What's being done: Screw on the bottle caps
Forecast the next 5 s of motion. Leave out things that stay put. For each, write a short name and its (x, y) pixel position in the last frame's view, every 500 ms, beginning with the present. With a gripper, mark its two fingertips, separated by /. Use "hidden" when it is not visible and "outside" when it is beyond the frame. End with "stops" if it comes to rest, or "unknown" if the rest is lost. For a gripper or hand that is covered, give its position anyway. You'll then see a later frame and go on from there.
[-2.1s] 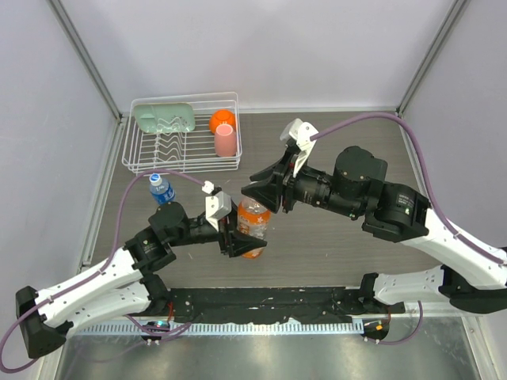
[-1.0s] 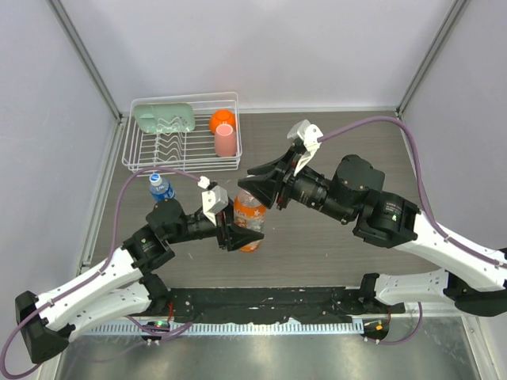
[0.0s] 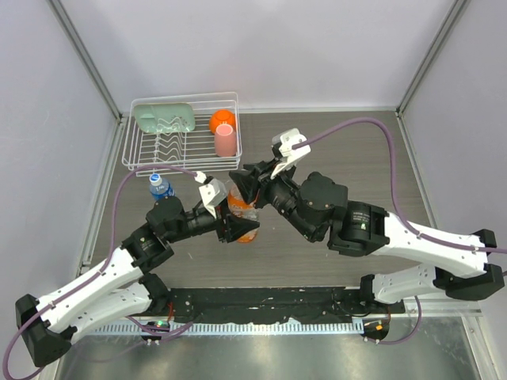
clear bottle with orange label: (243, 207) (243, 207) (237, 197) (238, 204) (242, 231) (240, 242) (240, 243) (239, 243) (241, 238) (245, 228) (247, 217)
white bottle cap: hidden (240, 176) (229, 165) (229, 175) (239, 206) (237, 218) (235, 219) (234, 218) (234, 211) (240, 200) (245, 190)
robot's left gripper: (253, 209)/(258, 220) (252, 208)/(257, 219) (250, 197)/(256, 208) (256, 205)/(260, 223) (262, 235)/(254, 259) (260, 249)/(248, 272) (259, 252)/(247, 274) (259, 250)/(248, 272) (259, 247)/(251, 267) (260, 231)/(258, 247) (258, 218)/(260, 232)
robot's right gripper: (232, 174)/(243, 168) (222, 181)/(244, 170) (229, 189)/(253, 175) (261, 200)/(279, 166) (242, 237)/(247, 193) (242, 229)/(244, 187) (231, 234)/(228, 202) (229, 227)/(227, 211) (230, 218)/(229, 204) (234, 208)/(235, 195) (240, 195)/(245, 184)

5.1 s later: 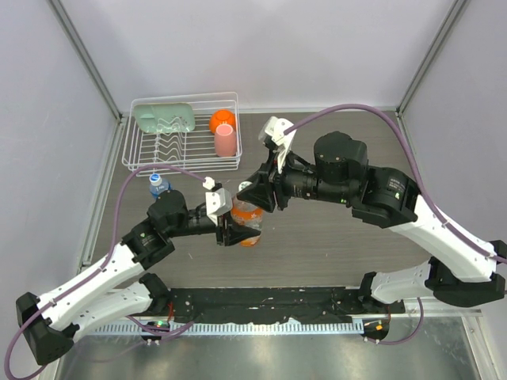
clear bottle with orange label: (247, 215) (245, 208) (243, 200) (242, 206) (244, 234) (234, 257) (234, 257) (235, 256) (237, 250) (242, 233) (245, 217)
white bottle cap: (246, 188) (246, 181) (241, 173) (240, 179) (242, 211) (230, 235) (229, 236) (230, 233) (232, 228) (235, 209) hidden
robot's left gripper: (257, 216)/(260, 230) (252, 206)/(257, 219) (249, 201)/(255, 212) (250, 195)/(256, 206) (260, 244)/(255, 259) (252, 266)/(242, 279) (251, 267)/(241, 280) (252, 266)/(242, 279) (254, 261)/(245, 275) (259, 239)/(256, 253) (259, 221)/(259, 235)
robot's right gripper: (241, 193)/(246, 182) (239, 186)/(248, 178) (238, 181)/(249, 174) (240, 197)/(261, 178) (264, 224)/(269, 187) (238, 245)/(233, 209) (228, 244)/(220, 214) (221, 241)/(216, 227) (223, 236)/(219, 222) (223, 214)/(224, 201) (231, 190)/(236, 179)

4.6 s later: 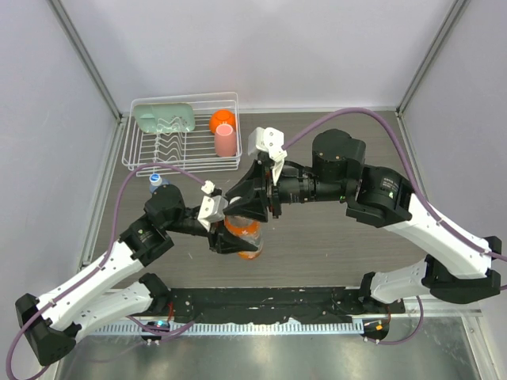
clear bottle with orange label: (243, 229) (245, 215) (245, 208) (239, 198) (237, 194) (241, 207) (242, 239) (234, 254) (233, 256) (234, 253) (237, 239)
white bottle cap: (236, 204) hidden hidden hidden hidden hidden (240, 215) (233, 229) (230, 231) (230, 228) (230, 212)
robot's left gripper: (260, 234)/(257, 248) (258, 219)/(259, 232) (253, 210)/(257, 222) (244, 199)/(251, 209) (244, 194)/(251, 204) (252, 203)/(257, 215) (256, 255)/(249, 268) (249, 268)/(239, 280) (247, 269)/(238, 281) (248, 268)/(239, 280) (256, 244)/(247, 264)
robot's right gripper: (225, 208)/(227, 195) (232, 186)/(238, 176) (235, 178)/(244, 171) (233, 168)/(245, 164) (228, 165)/(250, 158) (235, 184)/(259, 159) (251, 235)/(251, 198) (236, 244)/(230, 211) (230, 239)/(225, 216) (229, 237)/(225, 223) (227, 219)/(227, 206)

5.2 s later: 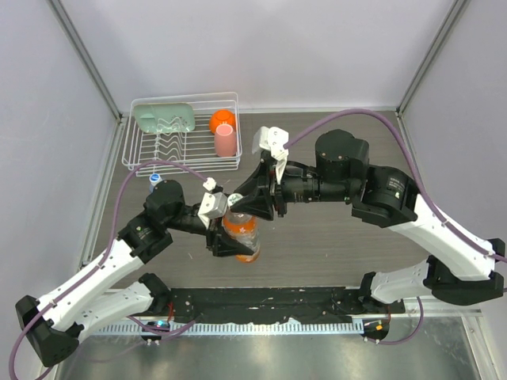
clear bottle with orange label: (241, 228) (245, 212) (243, 200) (241, 197) (242, 196) (251, 187) (245, 178) (237, 175) (234, 178) (233, 183) (234, 186)
white bottle cap: (235, 201) (248, 184) (250, 170) (246, 167) (245, 166) (258, 156) (258, 147) (253, 144) (251, 145) (249, 147) (247, 149)
robot's left gripper: (257, 232)/(253, 251) (255, 211)/(258, 226) (250, 202)/(255, 214) (250, 199)/(255, 211) (248, 197)/(257, 222) (240, 199)/(249, 234) (219, 177)/(241, 203) (225, 180)/(245, 209) (226, 184)/(245, 212) (234, 193)/(246, 216) (236, 198)/(247, 219)
robot's right gripper: (233, 206)/(235, 193) (250, 184)/(257, 174) (246, 174)/(259, 163) (239, 175)/(251, 165) (238, 176)/(247, 168) (254, 164)/(264, 157) (254, 149)/(265, 146) (247, 148)/(259, 146) (242, 151)/(253, 150) (240, 155)/(251, 152) (239, 157)/(250, 153)

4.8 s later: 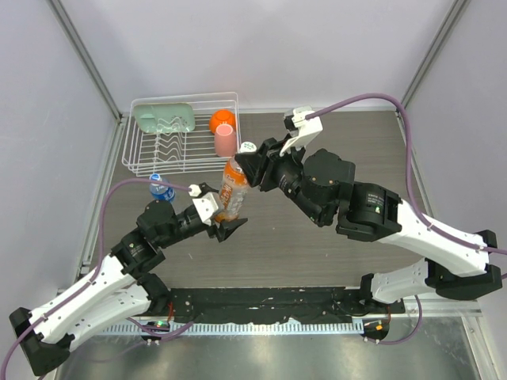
clear bottle with orange label: (234, 185) (233, 189) (233, 201) (228, 219) (217, 226) (221, 221) (220, 222) (219, 224) (220, 226) (221, 223) (220, 203)
white bottle cap: (248, 148) (245, 151) (244, 165) (236, 190) (216, 203) (220, 194) (218, 194) (217, 197) (218, 199) (219, 196) (211, 174)
robot's left gripper: (235, 195)/(246, 217) (240, 206)/(249, 229) (240, 208)/(247, 230) (244, 231)/(241, 260) (245, 229)/(240, 259) (246, 229)/(244, 258) (247, 230)/(245, 259) (246, 233)/(243, 261) (246, 233)/(243, 261) (245, 232)/(244, 260) (241, 210)/(248, 234)
robot's right gripper: (240, 156)/(251, 153) (241, 162)/(252, 157) (233, 185)/(253, 166) (263, 196)/(275, 150) (228, 195)/(230, 147) (221, 223)/(212, 179) (224, 219)/(215, 180) (218, 213)/(211, 186) (215, 211)/(209, 191) (214, 206)/(210, 192) (204, 178)/(209, 167)

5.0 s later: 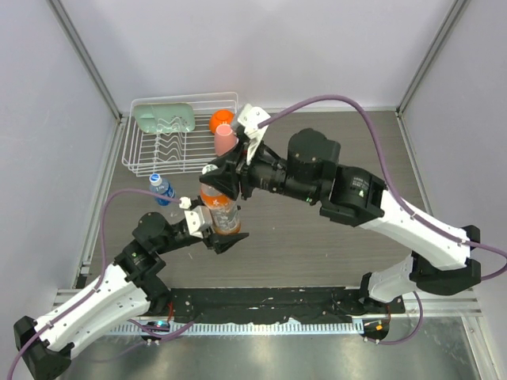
clear bottle with orange label: (219, 202) (219, 200) hidden (221, 226) (218, 237) (216, 247) (216, 245) (217, 241) (218, 217) (217, 198) (214, 192)
white bottle cap: (210, 172) hidden hidden (217, 197) (215, 209) (214, 221) (214, 219) (213, 214) (211, 189) (210, 172) hidden
robot's left gripper: (240, 208)/(248, 231) (233, 205)/(244, 225) (225, 193)/(239, 211) (244, 219)/(247, 244) (244, 260)/(231, 286) (243, 263)/(230, 289) (244, 260)/(232, 286) (245, 254)/(235, 281) (246, 226)/(246, 252) (237, 204)/(245, 227) (231, 203)/(242, 222)
robot's right gripper: (202, 177)/(209, 166) (206, 168)/(219, 163) (175, 185)/(214, 168) (261, 162)/(285, 126) (215, 233)/(212, 190) (220, 236)/(210, 201) (216, 229)/(209, 204) (212, 219)/(209, 206) (212, 192)/(213, 180) (198, 171)/(206, 162) (201, 160)/(212, 155)

